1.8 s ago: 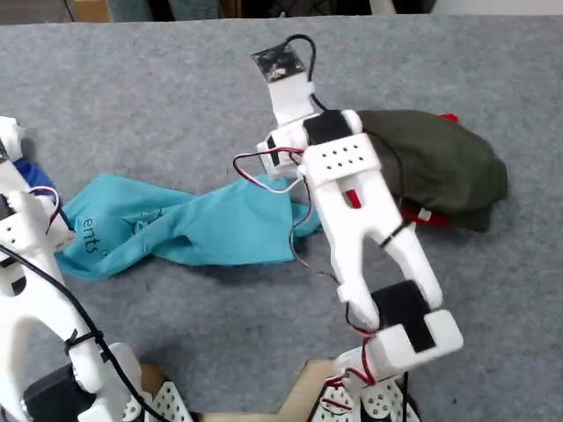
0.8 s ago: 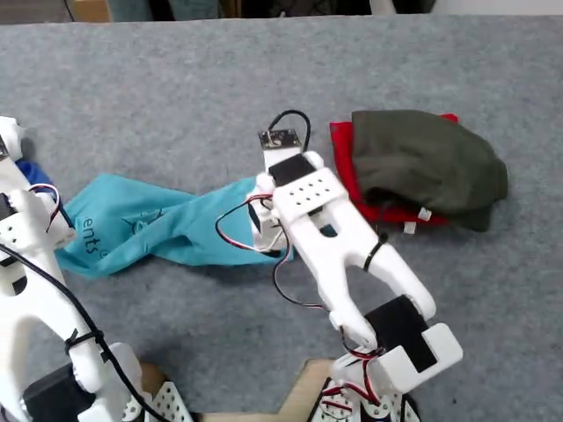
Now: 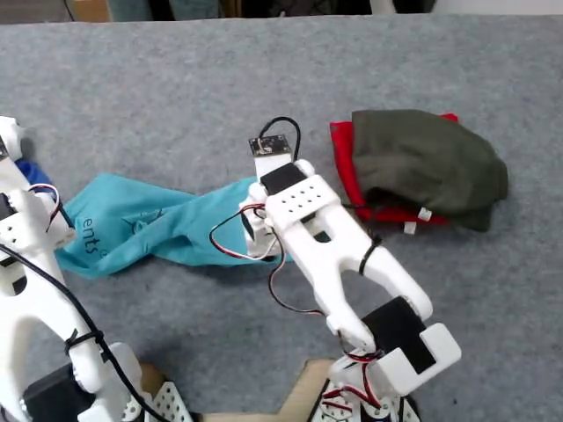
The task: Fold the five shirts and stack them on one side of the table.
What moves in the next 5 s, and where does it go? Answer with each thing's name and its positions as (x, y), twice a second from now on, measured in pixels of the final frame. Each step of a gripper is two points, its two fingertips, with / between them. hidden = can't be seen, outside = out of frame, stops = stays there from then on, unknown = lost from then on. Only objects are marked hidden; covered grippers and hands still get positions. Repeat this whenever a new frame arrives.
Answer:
teal printed T-shirt: (183, 225) (184, 225) (186, 223) (196, 207) (217, 166) (246, 224) (216, 173) (221, 182) (225, 192) (225, 202) (224, 207)
left gripper: (58, 248)/(66, 244) (58, 248)/(66, 244) (55, 242)/(62, 238) (32, 199)/(40, 196) (0, 128)/(4, 130) (0, 186)/(4, 193) (57, 120)/(66, 118) (78, 164)/(87, 161) (99, 208)/(108, 205) (99, 228)/(109, 225) (97, 234)/(107, 231)
right gripper: (274, 258)/(259, 248) (278, 254)/(270, 250) (292, 231)/(283, 228) (319, 155)/(307, 152) (380, 48)/(359, 43) (457, 0)/(436, 0) (312, 22)/(301, 20) (321, 80)/(311, 79) (331, 138)/(321, 137) (339, 212)/(328, 212) (342, 261)/(332, 260)

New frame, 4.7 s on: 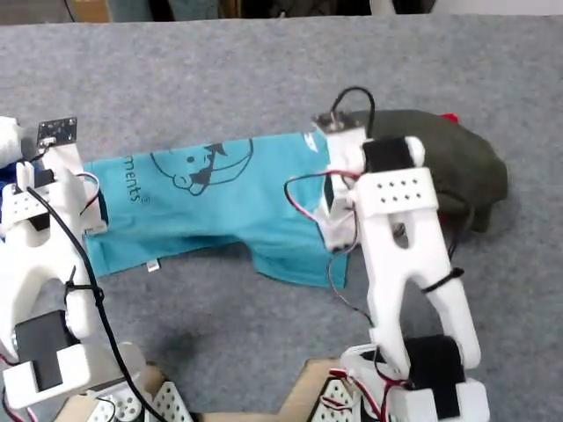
left gripper: (94, 229)/(104, 226) (99, 237)/(109, 235) (104, 263)/(135, 262) (97, 211)/(123, 204) (96, 178)/(112, 171) (95, 174)/(107, 169) (89, 168)/(107, 161) (100, 181)/(118, 175) (121, 205)/(135, 202) (129, 212)/(142, 209) (129, 212)/(142, 209)
right gripper: (341, 246)/(331, 245) (342, 272)/(333, 270) (347, 272)/(331, 263) (319, 208)/(301, 201) (304, 162)/(288, 157) (312, 147)/(298, 143) (317, 178)/(300, 170) (318, 237)/(299, 227) (318, 295)/(297, 282) (322, 290)/(308, 281) (320, 272)/(311, 265)

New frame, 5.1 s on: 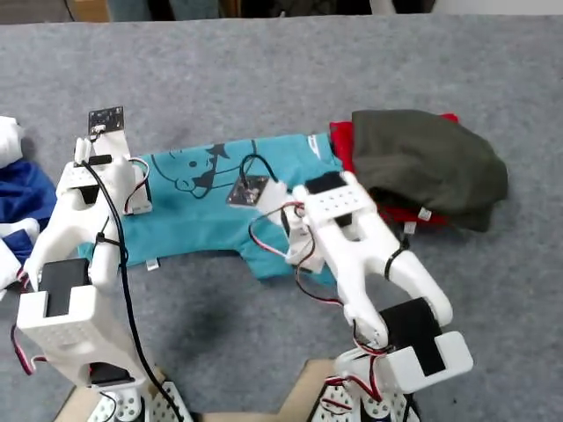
teal printed T-shirt: (220, 204) (216, 201) (212, 198) (209, 196) (209, 196) (204, 195) (195, 194) (216, 188) (247, 186) (260, 183) (262, 182)
left gripper: (129, 212)/(142, 209) (129, 212)/(142, 209) (129, 212)/(142, 209) (124, 214)/(138, 210) (72, 218)/(100, 212) (81, 212)/(96, 209) (74, 191)/(84, 188) (119, 154)/(129, 152) (210, 137)/(221, 136) (275, 137)/(287, 134) (196, 105)/(215, 100)
right gripper: (319, 268)/(311, 262) (311, 235)/(302, 228) (302, 202)/(293, 194) (298, 176)/(282, 164) (312, 199)/(289, 186) (308, 202)/(283, 188) (307, 202)/(281, 189) (372, 149)/(348, 136) (465, 138)/(444, 119) (484, 138)/(464, 119) (395, 139)/(375, 122)

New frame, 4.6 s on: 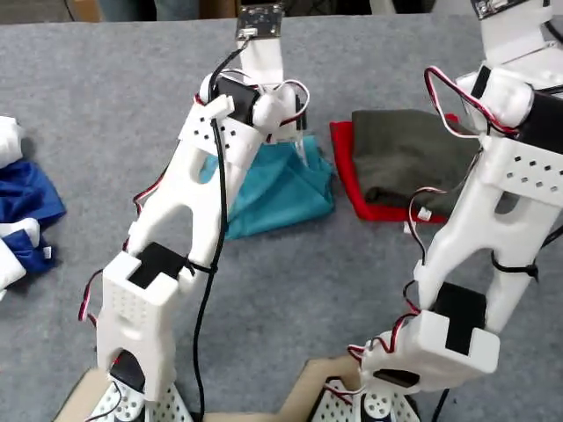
left gripper: (286, 137)/(298, 134) (173, 97)/(194, 91) (99, 159)/(121, 152) (103, 226)/(125, 217) (108, 241)/(130, 232) (94, 243)/(116, 233) (92, 245)/(113, 234) (96, 245)/(116, 234) (95, 244)/(115, 232) (89, 246)/(110, 234) (87, 246)/(108, 234)
right gripper: (484, 138)/(464, 119) (373, 139)/(353, 123) (270, 165)/(252, 152) (238, 178)/(224, 167) (255, 179)/(241, 169) (284, 179)/(268, 169) (273, 177)/(257, 167) (275, 175)/(259, 164) (266, 162)/(250, 151) (266, 177)/(251, 168) (290, 193)/(274, 186)

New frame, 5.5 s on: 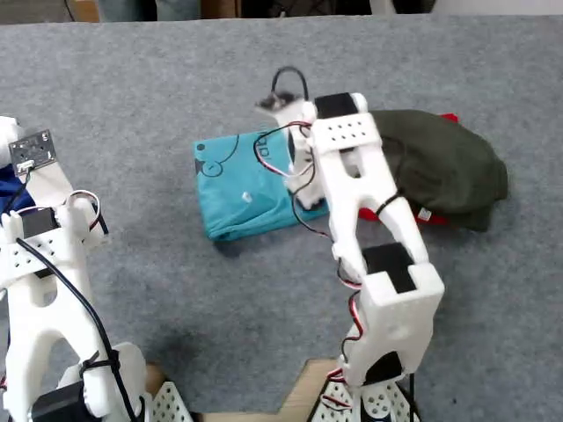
left gripper: (87, 246)/(108, 234) (81, 247)/(102, 235) (76, 249)/(95, 236) (76, 249)/(95, 236) (76, 249)/(96, 236) (94, 255)/(115, 246) (94, 255)/(115, 246) (120, 234)/(141, 226) (178, 194)/(195, 191) (196, 164)/(212, 161) (169, 191)/(187, 190)
right gripper: (318, 207)/(302, 201) (298, 195)/(281, 188) (277, 183)/(260, 174) (316, 199)/(299, 193) (336, 186)/(318, 180) (289, 179)/(273, 171) (334, 196)/(318, 191) (386, 213)/(365, 208) (356, 217)/(335, 213) (350, 194)/(331, 189) (330, 191)/(311, 189)

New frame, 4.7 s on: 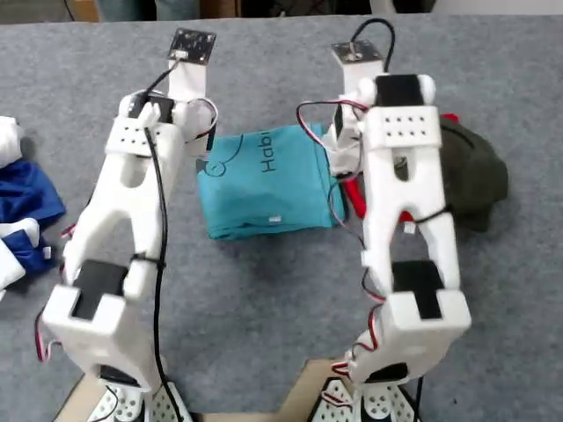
teal printed T-shirt: (267, 183) (267, 183) (264, 178) (262, 172) (359, 154) (426, 149) (437, 158) stops
white printed T-shirt: (7, 207) (7, 207) (7, 207) (7, 207) (7, 207) (7, 207) (7, 207) (8, 201) (62, 198) (158, 215) (195, 236)
left gripper: (193, 155)/(209, 151) (153, 215)/(172, 216) (145, 235)/(165, 236) (136, 254)/(157, 256) (136, 255)/(155, 257) (107, 245)/(127, 240) (64, 228)/(85, 213) outside outside (158, 210)/(169, 199) (135, 236)/(148, 218)
right gripper: (355, 177)/(336, 172) (313, 200)/(295, 200) (305, 180)/(292, 180) (297, 160)/(289, 159) (401, 156)/(392, 153) (470, 158)/(461, 155) (463, 157)/(450, 152) (435, 142)/(417, 132) (437, 139)/(418, 129) (396, 152)/(376, 141) (306, 178)/(287, 167)

